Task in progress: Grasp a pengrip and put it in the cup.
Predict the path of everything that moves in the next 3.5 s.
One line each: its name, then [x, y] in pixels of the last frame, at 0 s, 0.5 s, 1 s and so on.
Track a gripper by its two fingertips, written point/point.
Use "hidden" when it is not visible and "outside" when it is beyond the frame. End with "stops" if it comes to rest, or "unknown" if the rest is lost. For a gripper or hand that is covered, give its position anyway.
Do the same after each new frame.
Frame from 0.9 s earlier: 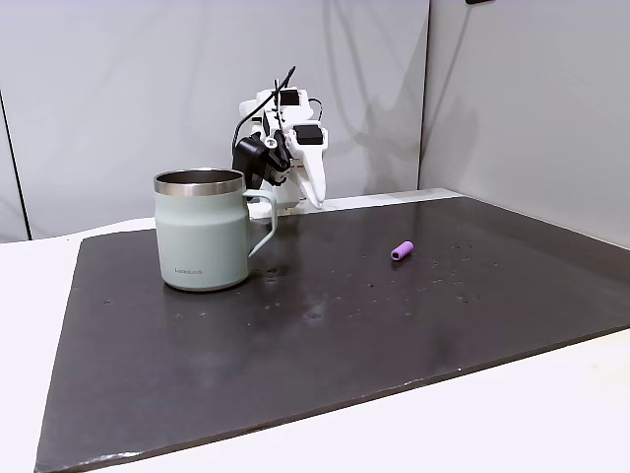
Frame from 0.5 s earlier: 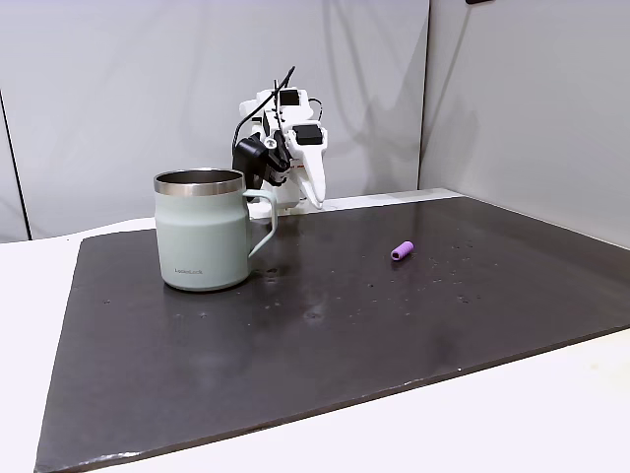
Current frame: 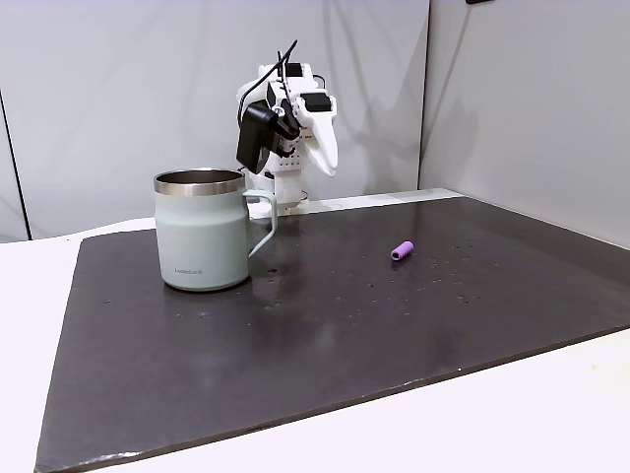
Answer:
purple pen grip: [402, 250] [402, 250] [402, 250] [402, 250] [398, 242] [374, 202] [302, 161] [229, 119]
white robot gripper: [332, 176]/[334, 169] [362, 169]/[367, 162] [382, 212]/[408, 210] [384, 241]/[410, 246] [387, 244]/[403, 250] [367, 203]/[377, 209] [296, 159]/[302, 164] [226, 114]/[227, 119]

